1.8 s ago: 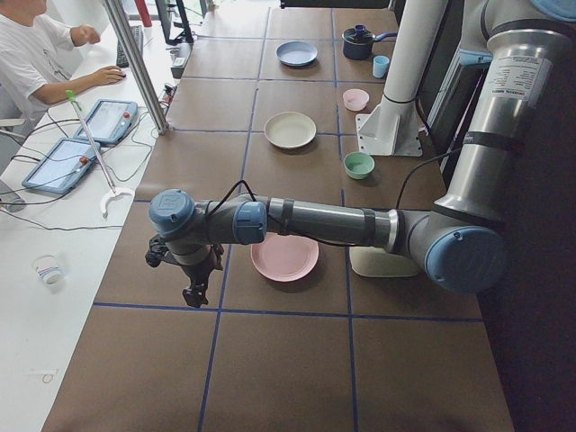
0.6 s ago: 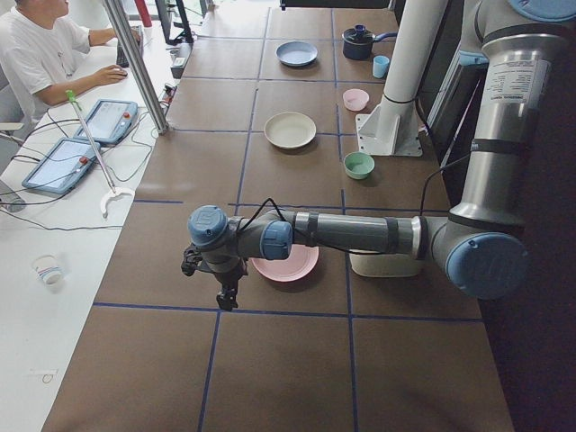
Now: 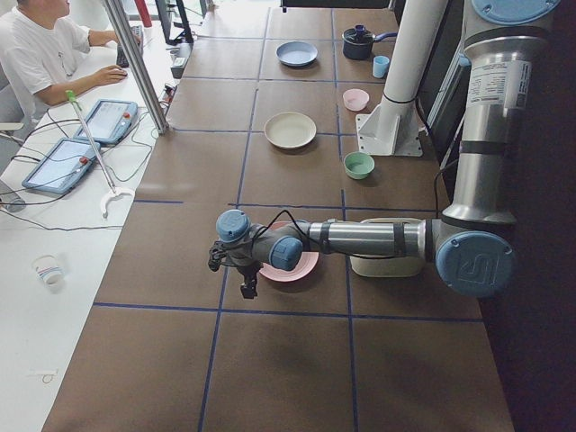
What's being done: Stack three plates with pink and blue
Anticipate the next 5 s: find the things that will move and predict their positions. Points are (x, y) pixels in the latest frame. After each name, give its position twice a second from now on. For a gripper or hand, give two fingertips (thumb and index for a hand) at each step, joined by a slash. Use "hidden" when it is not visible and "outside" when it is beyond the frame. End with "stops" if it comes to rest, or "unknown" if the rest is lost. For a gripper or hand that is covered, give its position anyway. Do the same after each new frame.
pink plate: (284, 255) (284, 249) (285, 229) (288, 178) (291, 129) stops
robot's left gripper: (255, 295)/(261, 269) (267, 293)/(271, 273) (273, 270)/(273, 267) (264, 213)/(265, 212) (280, 153)/(280, 152) (287, 147)/(288, 145) (277, 151)/(283, 133) (271, 143)/(276, 122) stops
robot's right gripper: (283, 13)/(281, 5) (283, 14)/(281, 6) (283, 15)/(281, 7) (283, 16)/(281, 8) (283, 16)/(280, 8) (283, 17)/(280, 9) (283, 21)/(280, 14) (285, 35)/(283, 29) (291, 48)/(290, 42) (291, 48)/(291, 47) (287, 49)/(287, 48)

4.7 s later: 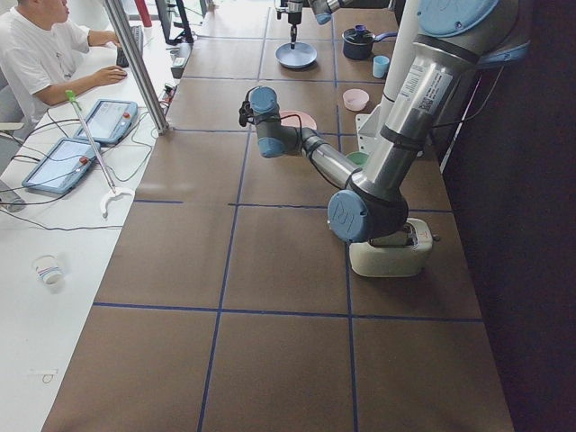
blue plate: (296, 55) (293, 69) (290, 82) (288, 99) (290, 127) stops
robot's left gripper: (271, 143)/(275, 121) (272, 141)/(276, 120) (272, 141)/(275, 119) (271, 140)/(275, 119) (270, 139)/(274, 117) (259, 151)/(263, 129) (237, 197)/(246, 174) (212, 250)/(228, 226) (215, 286)/(229, 257) (234, 294)/(246, 263) (260, 293)/(269, 262)
robot's right gripper: (291, 48)/(291, 47) (286, 52)/(286, 51) (281, 65)/(281, 65) (286, 90)/(286, 90) (289, 105)/(289, 105) (269, 71)/(273, 70) (264, 41)/(266, 37) (269, 13)/(268, 7) outside stops

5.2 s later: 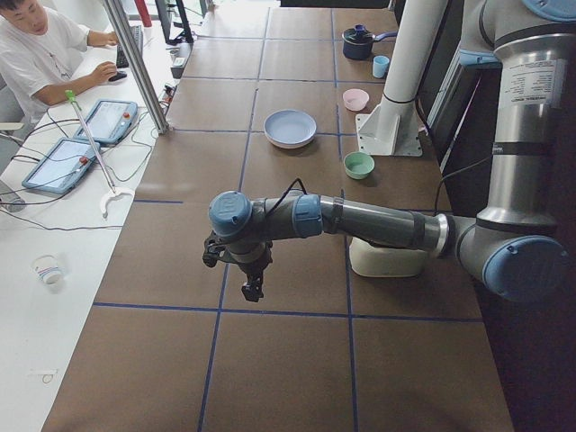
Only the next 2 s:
hand on the left: (111, 43)/(118, 42) (94, 50)/(95, 51) (76, 58)/(73, 60) (76, 66)/(70, 70) (79, 72)/(74, 77)
hand on the right: (112, 65)/(117, 69) (105, 62)/(110, 67) (97, 60)/(103, 65) (89, 52)/(97, 56) (85, 46)/(92, 50)
robot's left gripper: (261, 296)/(269, 264) (256, 304)/(264, 272) (250, 310)/(259, 279) (248, 308)/(257, 278) (243, 304)/(253, 273)

